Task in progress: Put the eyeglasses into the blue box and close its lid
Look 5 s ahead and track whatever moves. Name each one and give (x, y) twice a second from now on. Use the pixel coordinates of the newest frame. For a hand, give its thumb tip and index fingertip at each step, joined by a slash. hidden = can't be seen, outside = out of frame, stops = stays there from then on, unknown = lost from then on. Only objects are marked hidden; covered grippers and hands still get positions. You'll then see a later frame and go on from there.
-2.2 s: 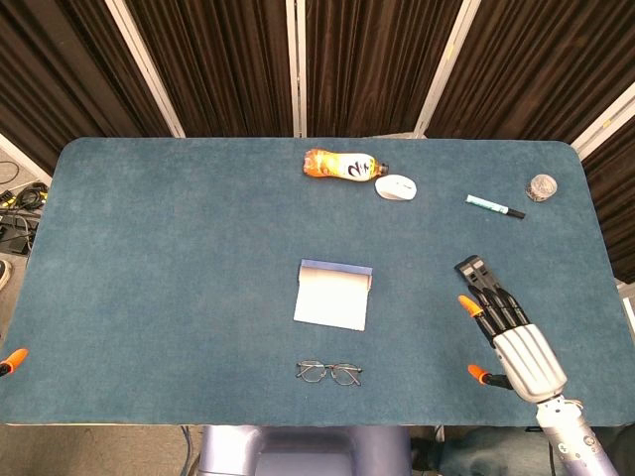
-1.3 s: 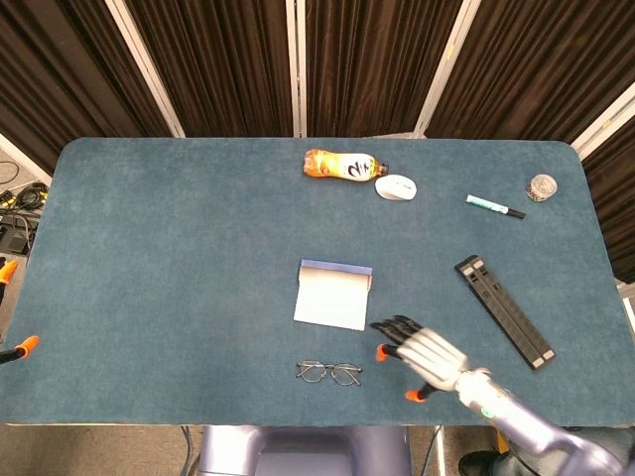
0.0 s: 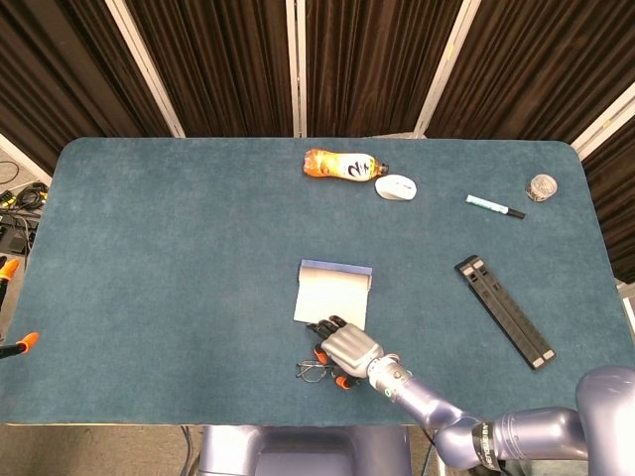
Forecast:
thin-framed eyeglasses: (329, 373) (327, 371) (324, 372) (323, 368) (324, 341) (325, 305) (326, 291) (328, 287) (328, 289) (328, 287) (329, 283)
left robot hand: (37, 334)/(18, 260) (36, 334)/(17, 260) (36, 334)/(17, 260) (37, 334)/(17, 260) (34, 333)/(13, 259) (31, 331)/(8, 258) stops
right robot hand: (337, 381)/(324, 362) (335, 373)/(326, 360) (331, 372)/(326, 364) (329, 365)/(325, 361) (330, 337)/(326, 334) (331, 304)/(329, 299) (331, 290)/(330, 285) (333, 287)/(328, 267) (330, 295)/(316, 244) (328, 298)/(312, 243) (331, 286)/(319, 233)

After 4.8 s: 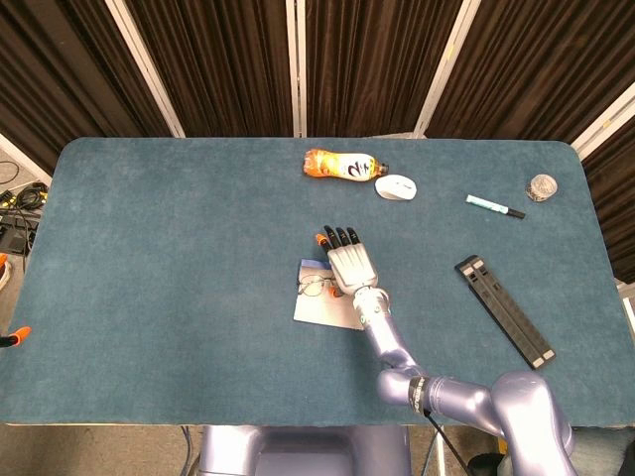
thin-framed eyeglasses: (328, 285) (329, 281) (329, 281) (329, 280) (332, 276) (332, 275) (333, 274) (335, 274) stops
left robot hand: (29, 328)/(5, 255) (30, 328)/(6, 255) (30, 328)/(6, 255) (27, 327)/(2, 254) (28, 327)/(3, 255) (29, 328)/(5, 255) (25, 328)/(1, 255) (25, 328)/(2, 255) (29, 328)/(6, 256) (34, 329)/(14, 257) (38, 331)/(19, 259)
right robot hand: (330, 290)/(317, 236) (333, 279)/(321, 226) (316, 297)/(300, 242) (309, 285)/(299, 230) (309, 277)/(304, 220) (304, 284)/(291, 228) (302, 279)/(289, 225) (310, 277)/(295, 223) (325, 275)/(312, 224) (319, 294)/(301, 241) (325, 331)/(303, 295)

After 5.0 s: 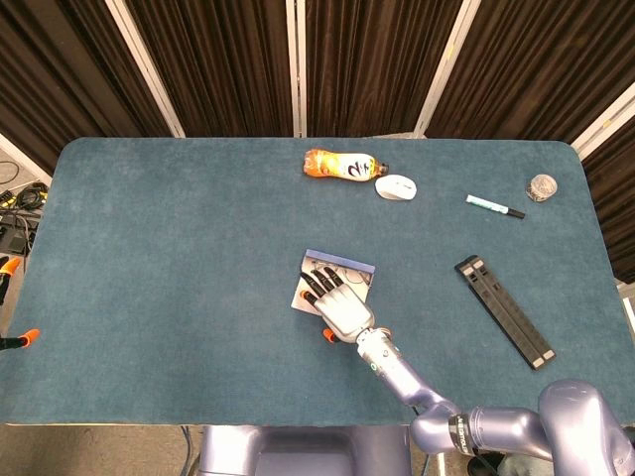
thin-framed eyeglasses: (340, 274) (340, 274) (340, 274) (340, 273) (337, 268) (338, 269) (335, 297) hidden hidden hidden hidden
blue glasses box with lid: (333, 288) (333, 288) (333, 288) (333, 287) (333, 281) (336, 275) (334, 298) (336, 308) stops
right robot hand: (325, 331)/(303, 295) (330, 328)/(310, 295) (334, 324)/(317, 294) (334, 322)/(317, 294) (335, 313)/(320, 292) (334, 297)/(325, 283) (345, 306)/(336, 297) (339, 312)/(329, 301) (338, 316)/(317, 290) (348, 324)/(309, 282) (361, 337)/(317, 300)

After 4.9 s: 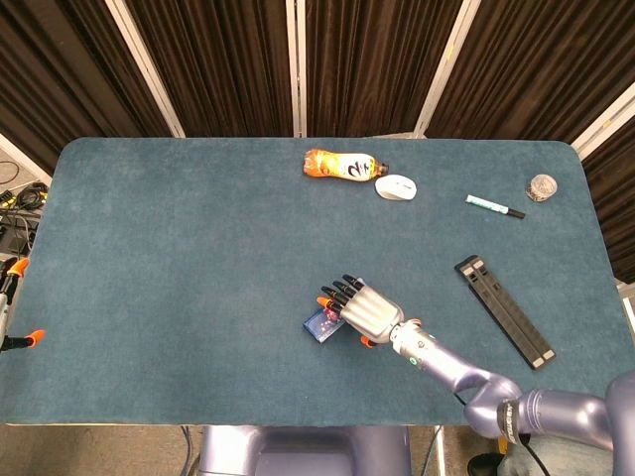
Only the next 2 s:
right robot hand: (362, 338)/(319, 299) (354, 334)/(309, 302) (351, 332)/(321, 312) (355, 325)/(312, 298) (440, 314)/(417, 251)

